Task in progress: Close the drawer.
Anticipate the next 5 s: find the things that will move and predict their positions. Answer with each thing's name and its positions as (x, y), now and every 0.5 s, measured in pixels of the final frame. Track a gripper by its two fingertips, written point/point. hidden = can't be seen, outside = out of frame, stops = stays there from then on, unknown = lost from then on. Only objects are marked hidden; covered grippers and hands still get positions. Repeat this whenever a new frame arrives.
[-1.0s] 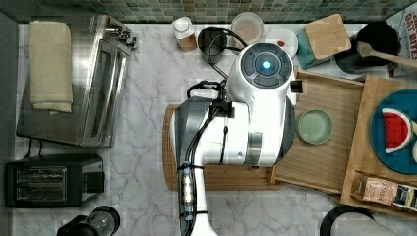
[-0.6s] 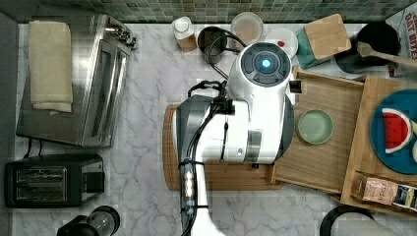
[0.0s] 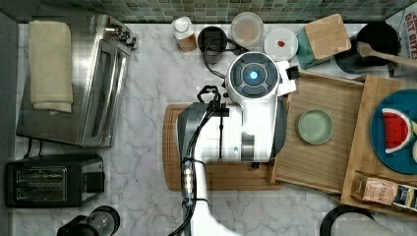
wooden drawer with black handle: (317, 131) (317, 131) (317, 131) (317, 131) (320, 132) (324, 133) (343, 136) (364, 140) (385, 144) stops
small green bowl: (315, 126) (315, 126) (315, 126) (315, 126) (318, 127) (322, 128) (340, 132) hidden hidden hidden hidden
gripper: (250, 99)/(244, 97) (252, 103)/(246, 101) (248, 105)/(243, 104) (251, 107)/(246, 106) (258, 110)/(252, 108) (271, 110)/(266, 109) (287, 114)/(282, 114) (321, 122)/(316, 121) (335, 123)/(330, 123) stops

